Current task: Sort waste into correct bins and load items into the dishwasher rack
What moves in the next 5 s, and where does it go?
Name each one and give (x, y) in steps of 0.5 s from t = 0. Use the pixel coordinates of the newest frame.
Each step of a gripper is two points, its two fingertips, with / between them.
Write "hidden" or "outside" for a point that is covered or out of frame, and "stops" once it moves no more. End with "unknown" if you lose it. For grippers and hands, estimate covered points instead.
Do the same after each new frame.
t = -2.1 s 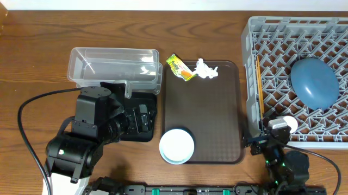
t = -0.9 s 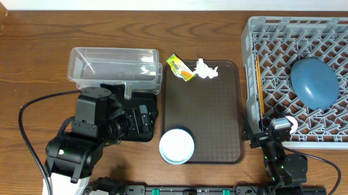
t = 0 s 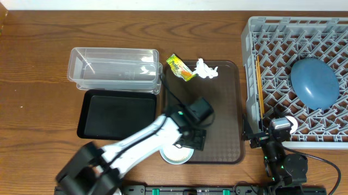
small light blue bowl: (177, 146) (177, 141) (163, 126) (149, 112) (144, 113) (138, 110) (138, 106) (137, 107) (136, 108) (137, 109) (140, 107)
white rice: (177, 146) (177, 142) hidden hidden (129, 127) (128, 125) (129, 122) stops
robot's left gripper: (183, 141)/(201, 144) (192, 142)/(193, 142) (186, 130)/(187, 130) (157, 106)/(158, 105) (147, 111)/(147, 111) (140, 107)/(140, 107) stops

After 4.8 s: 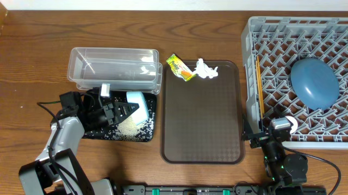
small light blue bowl: (137, 108) (144, 105) (195, 78) (242, 59) (268, 72) (265, 73) (265, 73) (261, 71) (258, 70) stops
crumpled white tissue: (206, 69) (206, 69) (206, 69) (206, 69) (206, 69) (206, 69) (206, 69) (206, 69) (206, 69) (206, 70) (190, 59)
robot's left gripper: (139, 105)/(139, 105) (148, 103)/(148, 103) (189, 51)/(189, 51) (258, 54)/(258, 54) (277, 69)/(278, 68) (271, 68)/(277, 67) (247, 55)/(256, 50) (212, 65)/(226, 57) (183, 65)/(204, 68) (197, 66)/(206, 71) (189, 60)/(189, 61)

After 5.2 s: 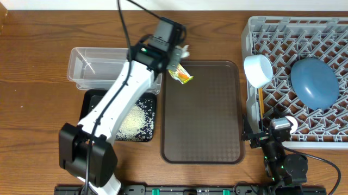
crumpled white tissue: (179, 53) (147, 72) (146, 70) (146, 70) (146, 70) hidden hidden (146, 70) stops
yellow snack wrapper: (179, 70) (179, 70) (179, 70) (173, 69) (172, 56) (128, 70) hidden (122, 72) stops
robot's left gripper: (166, 52)/(167, 53) (143, 53)/(158, 56) (179, 73)/(193, 80) (184, 80)/(184, 80) (184, 63)/(185, 64) (139, 62)/(155, 66) (109, 86)/(139, 89) (95, 100)/(130, 104) (89, 90)/(122, 89) (90, 111)/(118, 109) (99, 110)/(125, 108)

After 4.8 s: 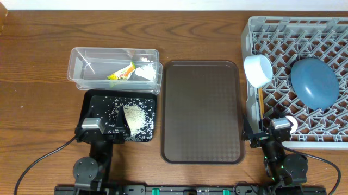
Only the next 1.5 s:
robot's left gripper: (93, 108)/(121, 106) (101, 110)/(126, 109) stops

